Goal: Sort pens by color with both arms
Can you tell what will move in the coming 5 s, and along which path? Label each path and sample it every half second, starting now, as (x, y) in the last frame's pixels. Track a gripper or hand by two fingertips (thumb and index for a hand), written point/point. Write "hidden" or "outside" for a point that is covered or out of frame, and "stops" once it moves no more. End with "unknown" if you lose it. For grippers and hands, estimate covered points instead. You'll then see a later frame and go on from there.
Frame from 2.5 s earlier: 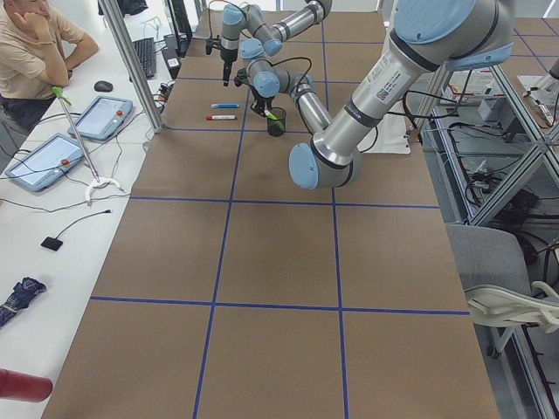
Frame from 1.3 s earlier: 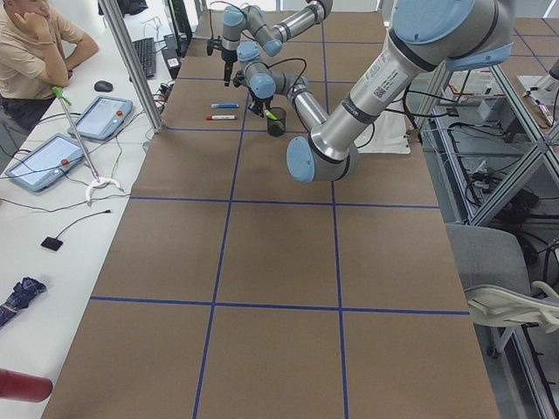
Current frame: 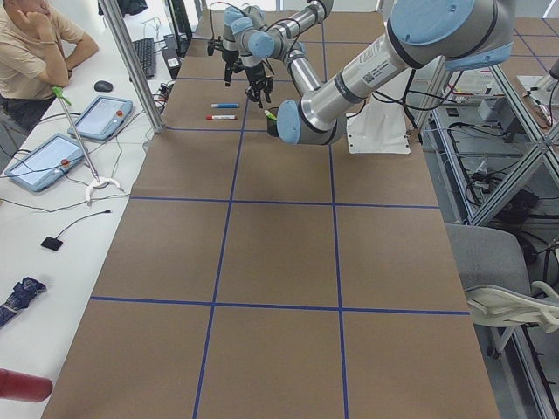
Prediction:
green highlighter pen: (274, 121) (274, 121) (274, 121) (274, 121) (274, 121) (274, 115) (274, 110) (264, 104) (252, 97) (242, 96) (234, 98)
hand (person's right) on the left: (25, 18)/(20, 11) (87, 64)/(93, 55) (102, 85)/(111, 81) (104, 89)/(114, 86) stops
robot's left gripper: (262, 109)/(269, 104) (263, 115)/(270, 110) (266, 117)/(273, 113) (268, 116)/(272, 114) (269, 116)/(273, 114) (274, 110)/(278, 108) (275, 102)/(279, 100) (264, 85)/(268, 83) (256, 89)/(258, 86) (248, 86)/(249, 82) (247, 91)/(246, 87)

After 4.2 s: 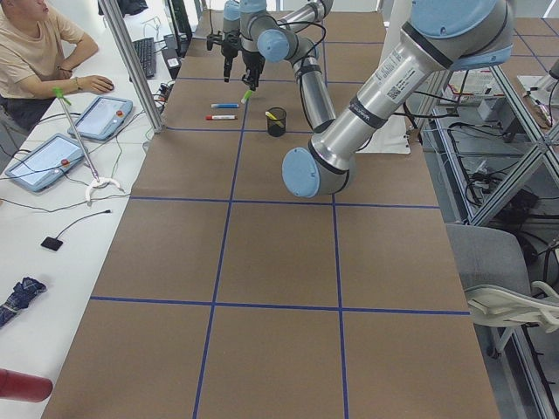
green highlighter pen: (247, 95) (239, 97) (231, 98) (219, 102) (209, 108) (205, 113) (208, 114) (213, 119) (219, 123) stops
robot's left gripper: (253, 90)/(255, 87) (247, 86)/(247, 82) (244, 93)/(243, 90) (227, 100)/(227, 97) (219, 106)/(219, 102) (215, 111)/(215, 108) (217, 112)/(217, 109) (221, 112)/(221, 110) (222, 113)/(222, 110) (222, 114)/(224, 103) (223, 111)/(225, 97)

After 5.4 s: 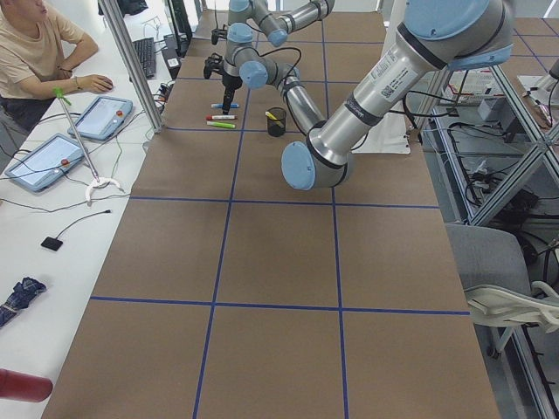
robot's left gripper: (225, 114)/(230, 99) (226, 133)/(232, 115) (229, 152)/(237, 133) (235, 169)/(244, 149) (237, 169)/(246, 149) stops
robot's right gripper: (232, 78)/(234, 68) (240, 80)/(243, 69) (245, 99)/(248, 85) (253, 112)/(253, 97) (264, 114)/(261, 99) (267, 115)/(263, 101) (265, 115)/(263, 107) (268, 117)/(266, 110) stops

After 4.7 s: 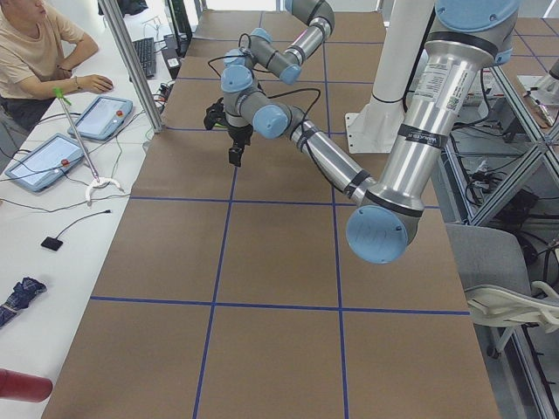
yellow highlighter pen: hidden hidden hidden hidden hidden hidden hidden (216, 123) (219, 128) (223, 134) (223, 134)
robot's right gripper: (268, 115)/(267, 112) (268, 110)/(267, 107) (265, 93)/(265, 90) (250, 83)/(250, 80) (229, 90)/(229, 87) (217, 99)/(218, 97) (209, 106)/(211, 104) (215, 115)/(217, 113) (219, 120)/(221, 116) (218, 124)/(225, 112) (214, 122)/(222, 108)

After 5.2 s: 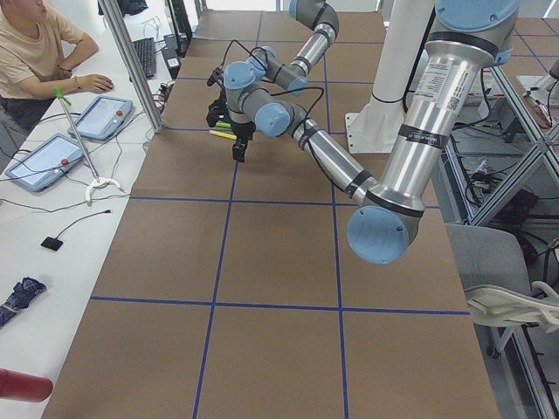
hand (person's right) on the left: (103, 89)/(113, 86) (105, 90)/(114, 87) (103, 88)/(113, 85) (99, 82)/(108, 76) (92, 76)/(100, 69) (69, 67)/(73, 66) (50, 89)/(56, 93) stops
robot's left gripper: (241, 161)/(249, 141) (240, 163)/(248, 143) (227, 193)/(239, 171) (213, 243)/(227, 218) (225, 301)/(238, 270) (245, 320)/(249, 286) (250, 314)/(253, 280) (252, 310)/(254, 276) (250, 303)/(253, 269) (255, 301)/(258, 267) (257, 300)/(261, 267)
robot's right gripper: (211, 118)/(219, 104) (209, 94)/(214, 81) (220, 66)/(221, 55) (232, 37)/(230, 28) (246, 21)/(242, 13) (260, 14)/(257, 5) (266, 3)/outside outside (267, 2)/outside stops

